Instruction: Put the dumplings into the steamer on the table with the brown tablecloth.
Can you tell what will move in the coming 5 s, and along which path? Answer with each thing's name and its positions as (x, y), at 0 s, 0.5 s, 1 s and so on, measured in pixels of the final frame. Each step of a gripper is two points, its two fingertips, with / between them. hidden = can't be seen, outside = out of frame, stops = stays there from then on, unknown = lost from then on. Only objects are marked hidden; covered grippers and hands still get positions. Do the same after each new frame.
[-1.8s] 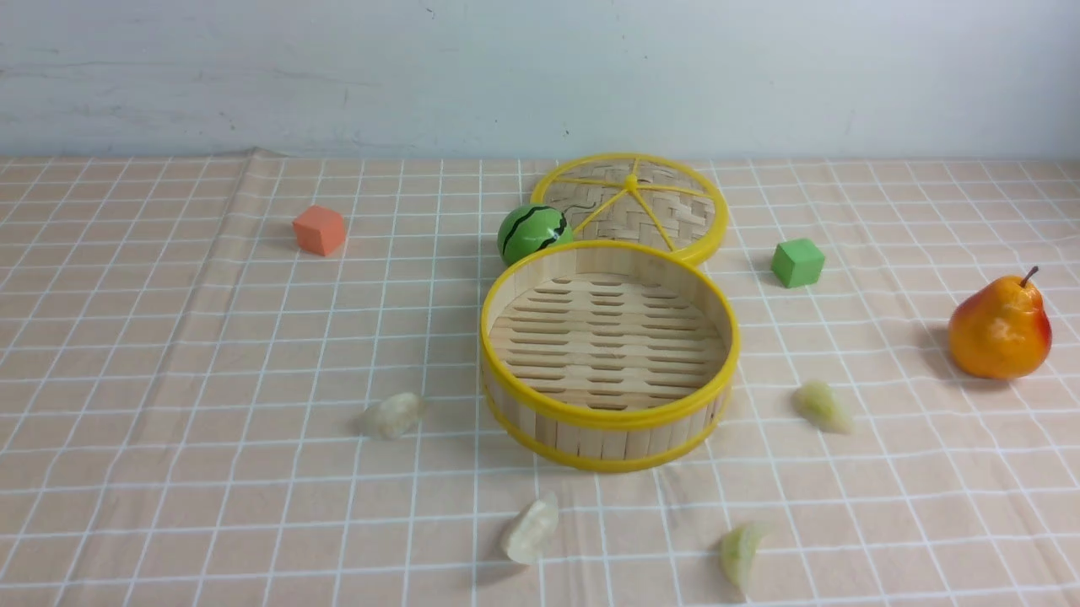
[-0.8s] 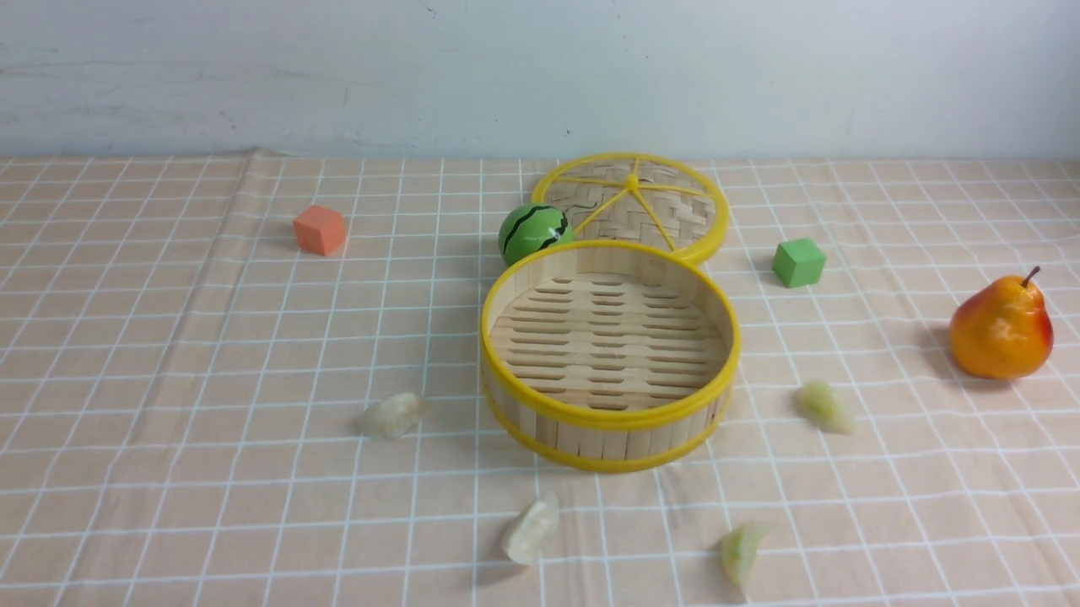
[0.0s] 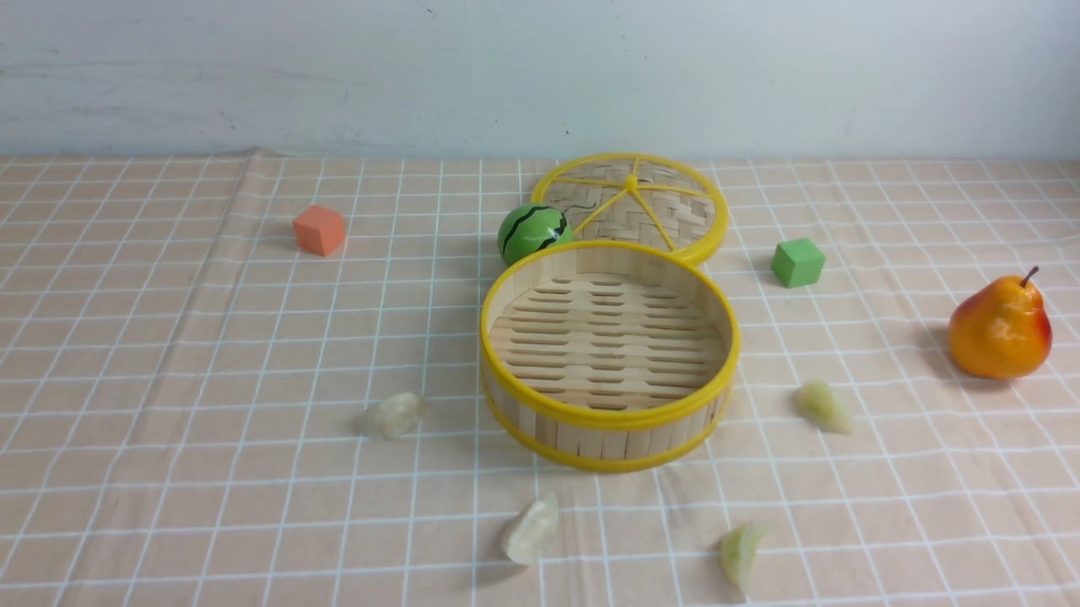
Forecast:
white dumpling: (393, 415) (393, 415) (393, 415) (393, 415) hidden hidden hidden hidden (631, 322) stops
robot's left gripper: outside outside/(113, 595) (114, 496)/(114, 496) (240, 410)/(241, 411) (364, 381)/(414, 419) (394, 417)/(415, 432) (533, 263)/(562, 270) (628, 313)/(655, 319) (615, 280)/(678, 286) (500, 341)/(571, 377) (508, 515)/(568, 563)
robot's right gripper: outside outside (1013, 494)/(1013, 494) outside outside outside outside outside outside outside outside

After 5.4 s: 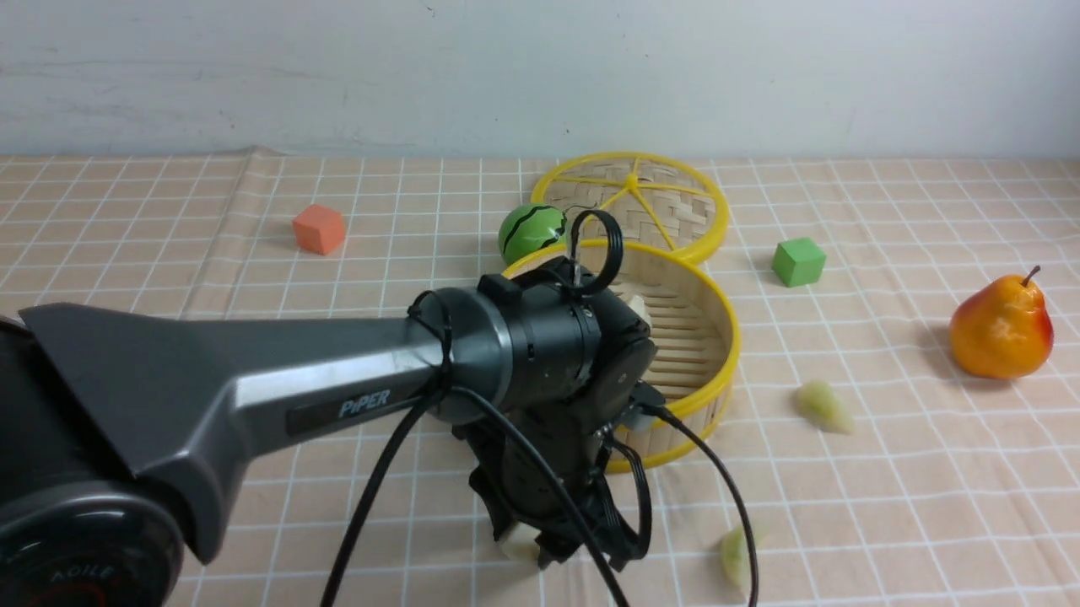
white dumpling: (530, 531) hidden (568, 327) (573, 330) (575, 322) (575, 322) (575, 322) hidden hidden hidden (575, 322)
pale green dumpling: (741, 555) (741, 555) (741, 555) (741, 555) (741, 555) (741, 556) (715, 527) (649, 448) (584, 369) (581, 376) (579, 381)
robot's left gripper: (512, 522)/(552, 557) (585, 372)/(617, 390) (562, 330)/(590, 338) (552, 315)/(599, 326) (453, 12)/(457, 13) (158, 201)/(158, 201) (63, 256)/(63, 256) (32, 323)/(32, 323) (15, 352)/(15, 352) outside (3, 352)/(3, 352)
robot's right gripper: outside outside outside outside (942, 505)/(960, 491) (721, 525)/(787, 504) (703, 552)/(761, 539) (641, 406)/(670, 396) (559, 368)/(583, 358) (575, 359)/(631, 332) (805, 374)/(863, 351)

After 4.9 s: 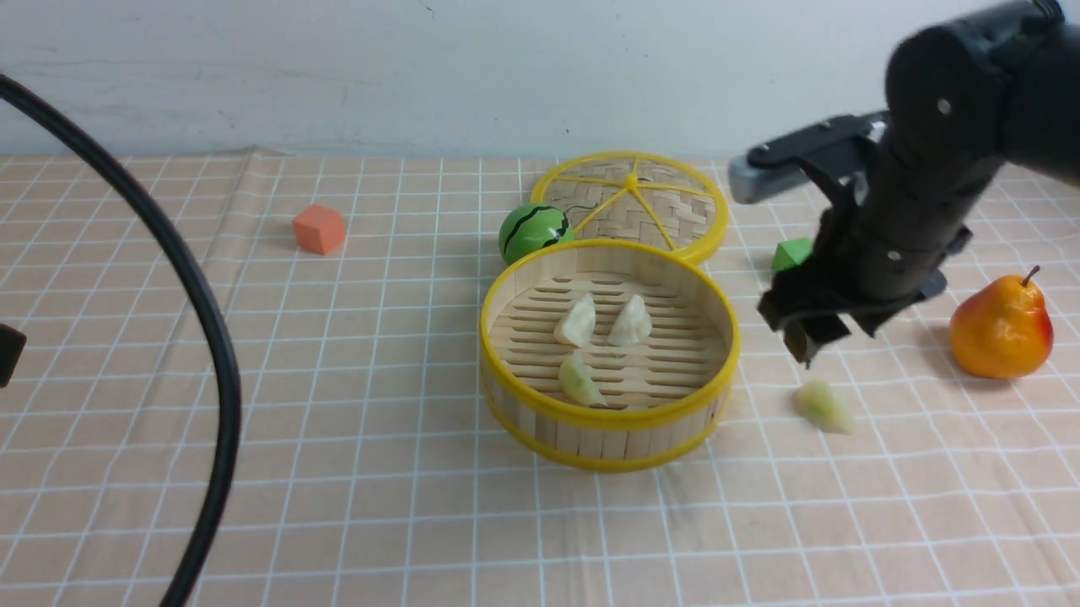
pale green dumpling: (823, 406) (829, 411) (822, 356) (679, 344) (645, 366) stops
robot's left gripper: outside (33, 363)/(33, 363) (31, 369)/(31, 369) (31, 369)/(31, 369) (33, 511)/(34, 511) outside outside stops
robot's right gripper: (791, 351)/(852, 326) (794, 412)/(840, 395) (800, 366)/(827, 356) (635, 357)/(660, 346) (623, 360)/(664, 344) (720, 209)/(738, 201) (1025, 244)/(1025, 244) outside outside outside outside

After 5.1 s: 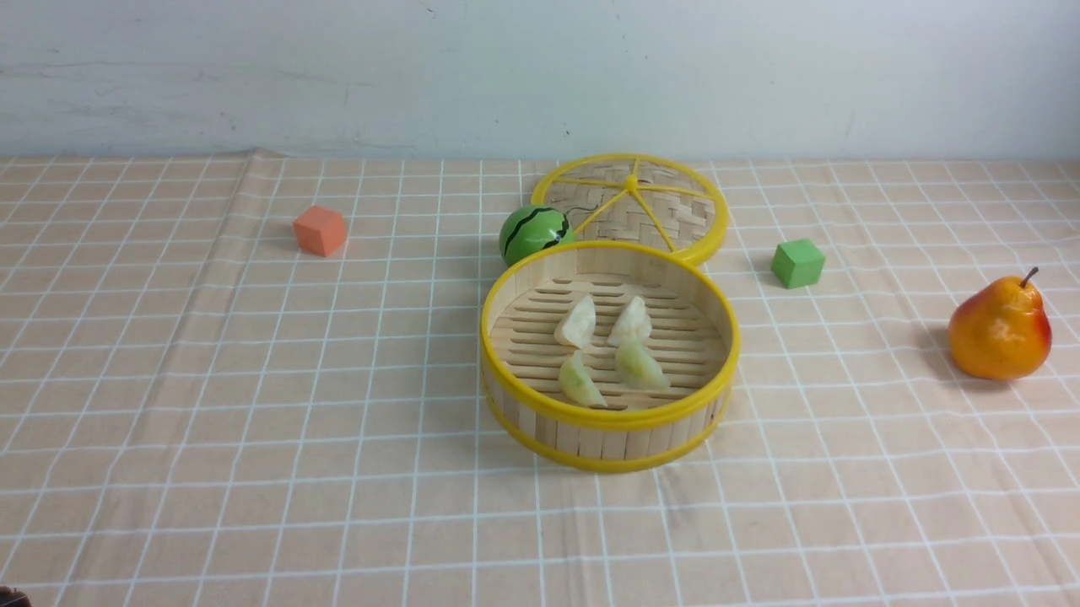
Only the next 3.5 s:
robot's left gripper: outside outside outside (42, 520)/(42, 520) outside stops

